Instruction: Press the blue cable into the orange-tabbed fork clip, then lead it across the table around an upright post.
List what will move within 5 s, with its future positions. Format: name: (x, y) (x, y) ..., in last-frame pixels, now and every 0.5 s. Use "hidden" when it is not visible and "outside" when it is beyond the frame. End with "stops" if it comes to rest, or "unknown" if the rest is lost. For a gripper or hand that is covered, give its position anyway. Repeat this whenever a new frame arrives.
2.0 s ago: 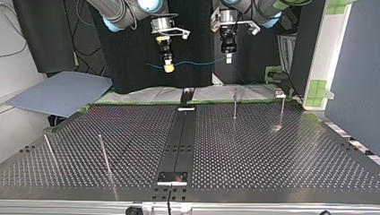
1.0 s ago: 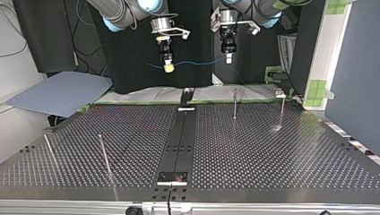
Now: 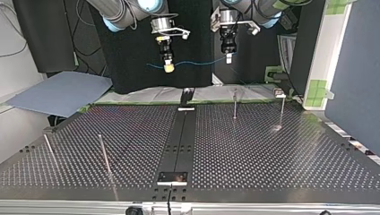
blue cable: (217, 60) (217, 60) (217, 60) (217, 60) (219, 57) (221, 57) (224, 59) (224, 60) (227, 67) (229, 74) (230, 75)
robot's left gripper: (229, 62) (229, 62) (229, 62) (229, 62) (230, 58) (230, 58) (230, 58) (230, 62) (234, 67) (241, 71) (248, 73)
robot's right gripper: (170, 68) (170, 68) (170, 68) (170, 68) (170, 68) (171, 68) (181, 65) (177, 64) (185, 71) (188, 73) (191, 82)

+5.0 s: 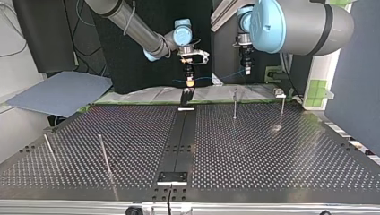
blue cable: (230, 75) (233, 79) (230, 84) (227, 86) (226, 88) (224, 91) (224, 91) (221, 97) (218, 97) stops
robot's left gripper: (248, 73) (255, 77) (252, 83) (250, 86) (249, 90) (247, 97) (247, 95) (246, 101) (247, 104) stops
robot's right gripper: (191, 82) (190, 87) (185, 90) (182, 91) (180, 92) (178, 94) (178, 93) (177, 99) (172, 106) stops

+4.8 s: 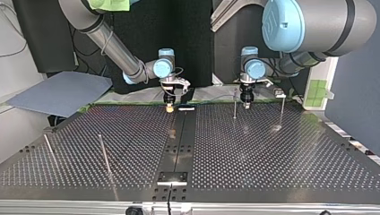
robot's left gripper: (247, 107) (248, 99) (244, 89) (240, 85) (242, 85) (240, 87) (240, 85) (240, 84) (240, 84) (233, 85) (222, 89)

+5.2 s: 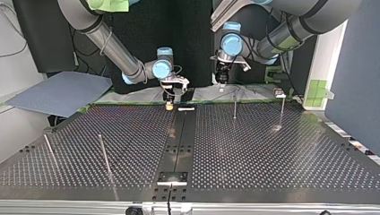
blue cable: (217, 97) (217, 99) (217, 101) (217, 102) (217, 102) (216, 102) (216, 103) (215, 106) (215, 116) (214, 127) (209, 139)
robot's left gripper: (220, 88) (222, 96) (224, 99) (224, 101) (226, 101) (225, 101) (223, 104) (221, 105) (219, 120) (220, 131) (222, 146)
robot's right gripper: (171, 105) (170, 105) (170, 105) (170, 105) (171, 105) (170, 105) (169, 107) (168, 115) (166, 121) (158, 130) (150, 141)

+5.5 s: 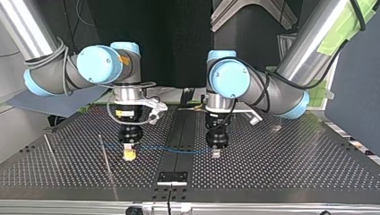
blue cable: (205, 152) (191, 150) (177, 149) (166, 150) (157, 152) (148, 149) (148, 153) (150, 155) (153, 147) stops
robot's left gripper: (216, 157) (204, 162) (176, 149) (165, 151) (151, 156) (141, 156) (131, 164) (124, 170) (132, 155) (134, 153) (136, 154)
robot's right gripper: (132, 152) (105, 158) (92, 159) (75, 158) (62, 158) (50, 158) (51, 152) (53, 146) (54, 144) (63, 138) (79, 129)

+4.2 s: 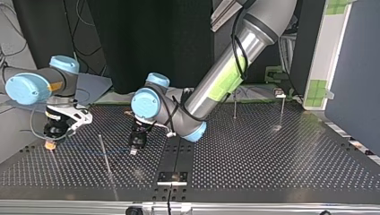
blue cable: (154, 144) (154, 145) (153, 145) (152, 144) (149, 144) (145, 146) (141, 149) (138, 151) (140, 150) (142, 149) (144, 144)
robot's left gripper: (133, 153) (135, 154) (135, 154) (135, 153) (139, 149) (139, 149) (141, 151) (143, 151) (144, 151) (145, 150) (150, 143)
robot's right gripper: (54, 142) (69, 135) (82, 128) (82, 125) (81, 115) (85, 105) (84, 97) (77, 90) (82, 89) (88, 92) (92, 93)

